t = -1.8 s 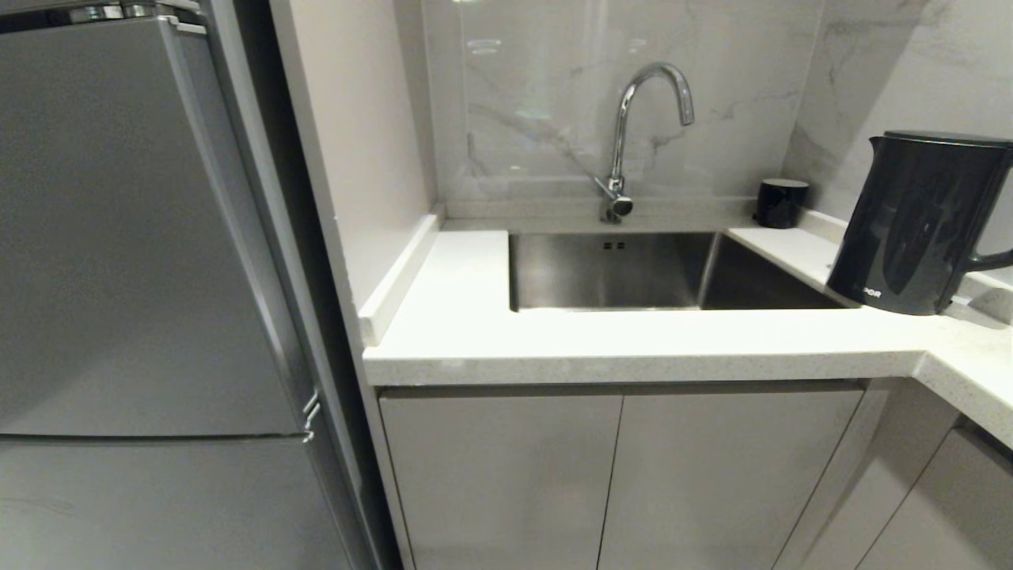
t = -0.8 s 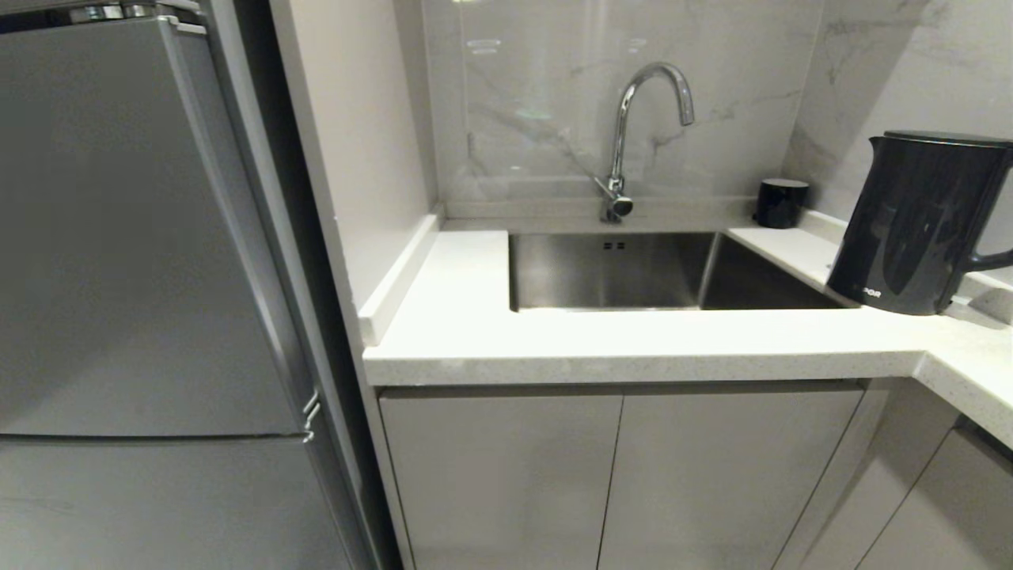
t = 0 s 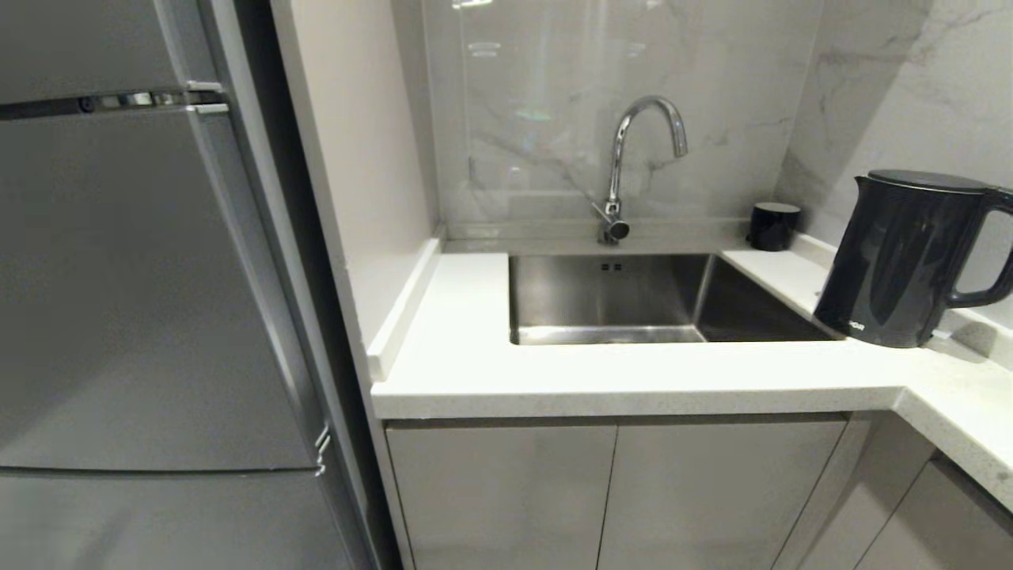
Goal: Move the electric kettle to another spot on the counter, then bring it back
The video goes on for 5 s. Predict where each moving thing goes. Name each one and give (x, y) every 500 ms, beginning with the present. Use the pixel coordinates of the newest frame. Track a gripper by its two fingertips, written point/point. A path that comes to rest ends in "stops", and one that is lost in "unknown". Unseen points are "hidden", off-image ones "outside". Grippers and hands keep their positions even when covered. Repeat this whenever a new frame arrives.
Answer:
black electric kettle: (909, 258) (894, 302) (872, 344) (864, 364) (856, 379) (851, 390) (848, 395) (847, 396) (800, 385) (675, 360) (535, 347)

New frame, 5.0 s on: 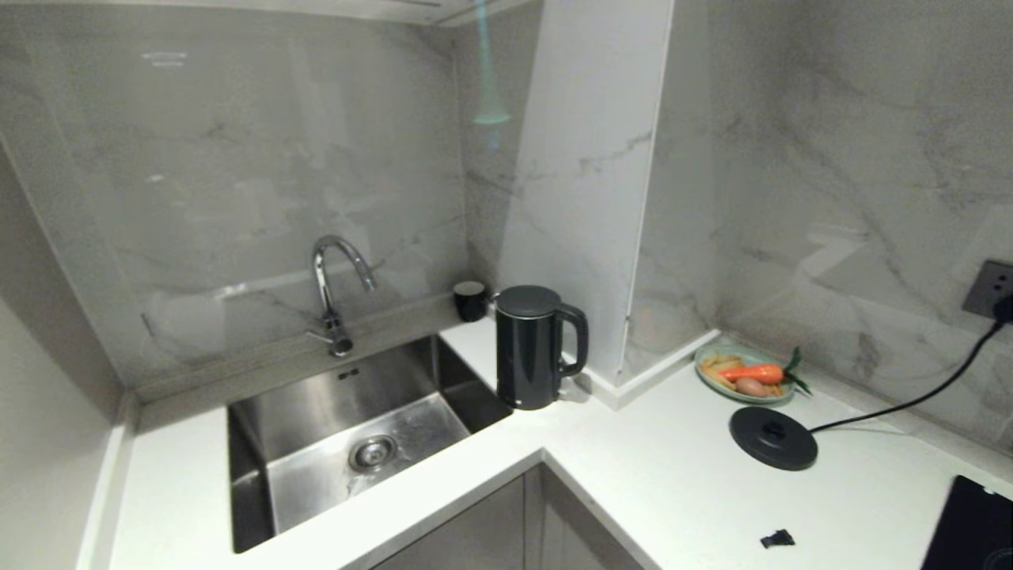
black electric kettle: (535, 347) (406, 364) (329, 374) (329, 374) (327, 378) (320, 388) stops
robot's left gripper: outside outside outside outside outside outside outside outside (129, 456)/(133, 456) (284, 405)/(287, 406) (369, 394)/(371, 394)

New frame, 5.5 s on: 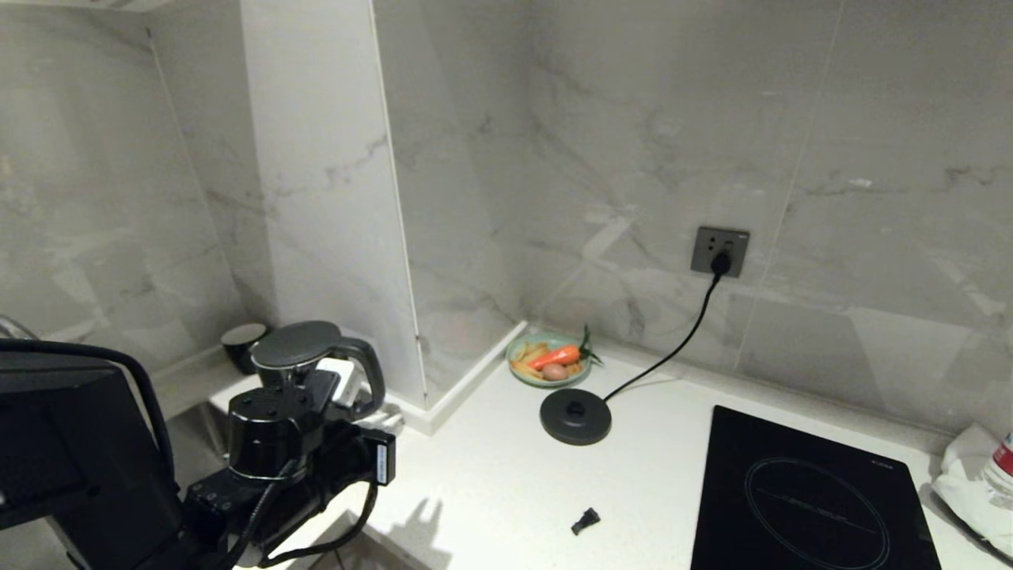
robot's left gripper: (389, 406)/(400, 408) (381, 394)/(426, 399) (380, 378)/(434, 381) (374, 379)/(430, 380) (372, 370)/(428, 369) (368, 362)/(424, 362) (365, 352)/(420, 352) (364, 354)/(419, 353) (378, 350)/(405, 350) (385, 351)/(397, 351) (382, 355)/(395, 355)

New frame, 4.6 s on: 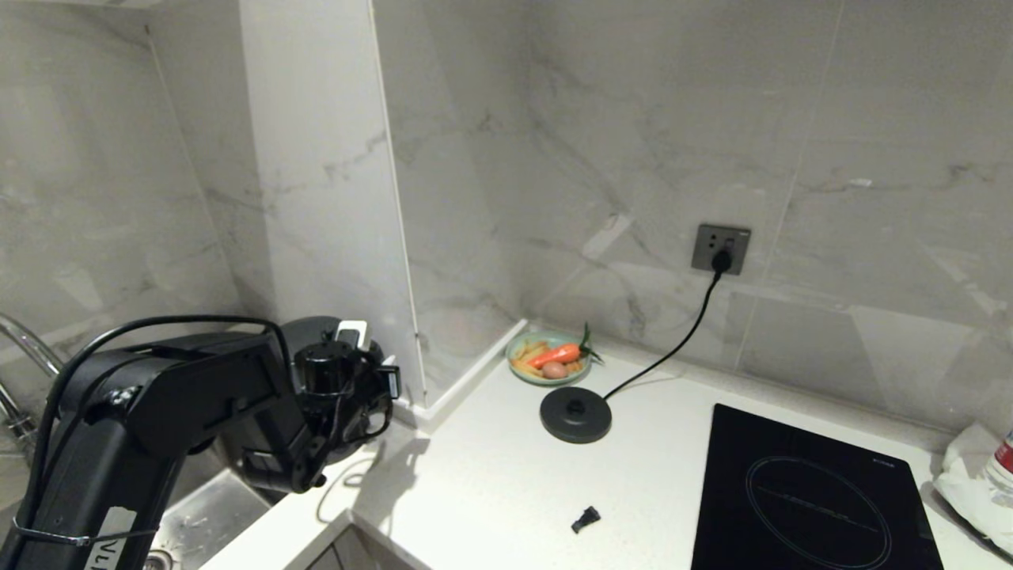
black electric kettle: (321, 391) (318, 396) (314, 402) (309, 408) (298, 428) (302, 431) (312, 426) (314, 424) (333, 411) (368, 390) (402, 369)
robot's left gripper: (385, 352)/(397, 352) (380, 352)/(393, 352) (374, 335)/(387, 335) (364, 342)/(378, 342) (365, 368)/(381, 369) (372, 374)/(388, 376) (380, 369)/(395, 372) (381, 368)/(397, 370) (406, 340)/(422, 342) (449, 293)/(464, 294) (469, 311)/(483, 312)

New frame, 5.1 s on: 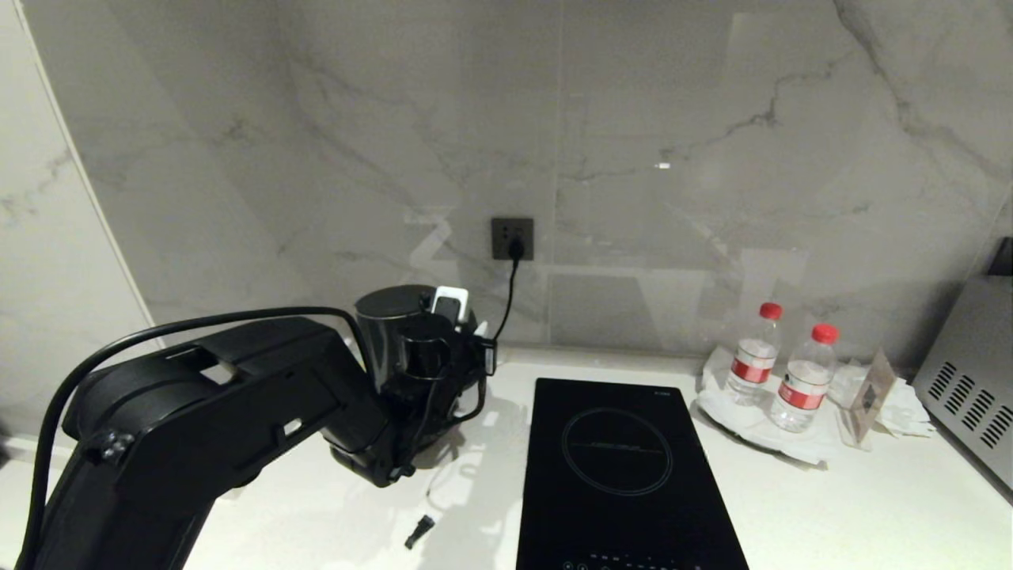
robot's left gripper: (468, 312)/(482, 313) (467, 316)/(480, 318) (466, 316)/(479, 317) (460, 320)/(473, 322) (451, 324)/(464, 325) (451, 335)/(463, 336) (447, 336)/(460, 337) (447, 341)/(460, 342) (453, 342)/(465, 343) stops

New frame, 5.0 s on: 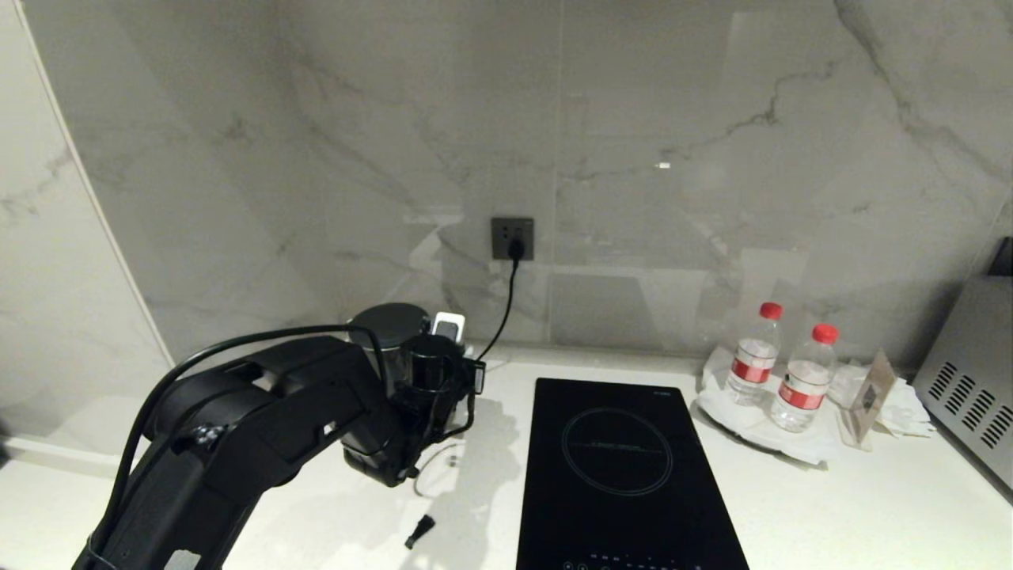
black electric kettle: (402, 377) (403, 377) (400, 377) (400, 377) (400, 377) (400, 377) (400, 377) (400, 377) (400, 377) (393, 365) (383, 347)
robot's left gripper: (460, 339)/(472, 341) (459, 341)/(471, 343) (445, 340)/(484, 345) (434, 349)/(484, 356) (428, 362)/(485, 371) (428, 367)/(489, 378) (425, 378)/(487, 391) (438, 392)/(465, 397) (425, 437)/(427, 438) (432, 435)/(435, 436) (435, 428)/(438, 428)

